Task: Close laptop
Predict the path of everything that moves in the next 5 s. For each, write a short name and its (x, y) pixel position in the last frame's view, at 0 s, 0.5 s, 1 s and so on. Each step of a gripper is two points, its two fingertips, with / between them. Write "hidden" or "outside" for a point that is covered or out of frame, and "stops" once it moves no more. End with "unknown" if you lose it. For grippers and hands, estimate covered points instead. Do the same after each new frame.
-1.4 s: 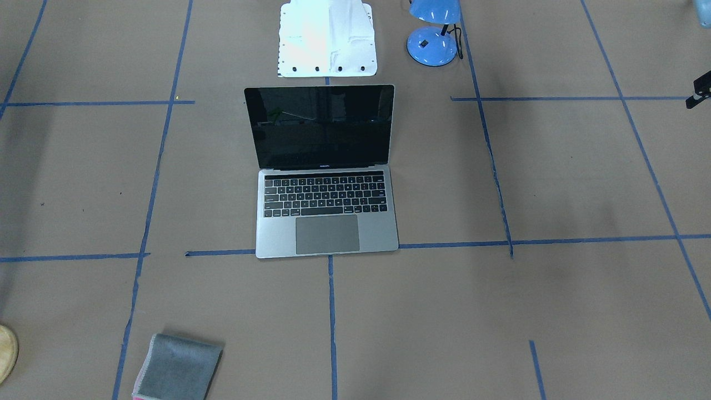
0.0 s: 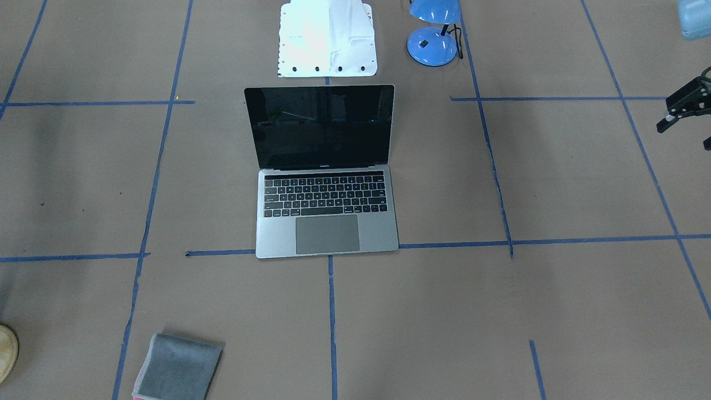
silver laptop: (323, 171) (323, 171) (323, 171) (323, 171) (323, 171) (323, 171) (323, 171) (323, 173) (324, 183) (324, 194) (325, 204)
robot's left gripper: (703, 147)/(660, 131) (611, 147)/(575, 128) (541, 126)/(510, 106) (457, 102)/(430, 83) (411, 95)/(400, 87) (390, 91)/(390, 91) (386, 93)/(386, 93) (384, 90)/(384, 89) (384, 96)/(383, 95) (377, 116)/(377, 116) (382, 153)/(382, 153)
robot's right gripper: outside (84, 124)/(46, 138) (177, 108)/(146, 124) (216, 83)/(188, 101) (250, 81)/(241, 87) (264, 83)/(264, 84) (267, 90)/(267, 90) (263, 101)/(263, 101) (264, 114)/(264, 114) (263, 132)/(263, 132) (265, 154)/(265, 154)

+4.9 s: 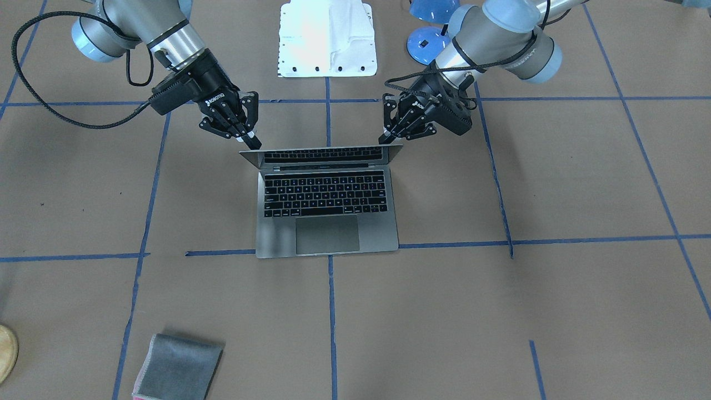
robot's left gripper: (381, 143)/(380, 143) (384, 175)/(384, 175) (388, 206)/(387, 206) (395, 221)/(394, 221) (440, 219)/(416, 219) (537, 208)/(493, 204) (678, 193)/(630, 182) outside/(708, 135) outside stops
robot's right gripper: (263, 147)/(262, 147) (269, 173)/(269, 173) (274, 211)/(274, 211) (268, 229)/(267, 229) (236, 234)/(210, 233) (122, 252)/(69, 255) outside outside outside outside outside

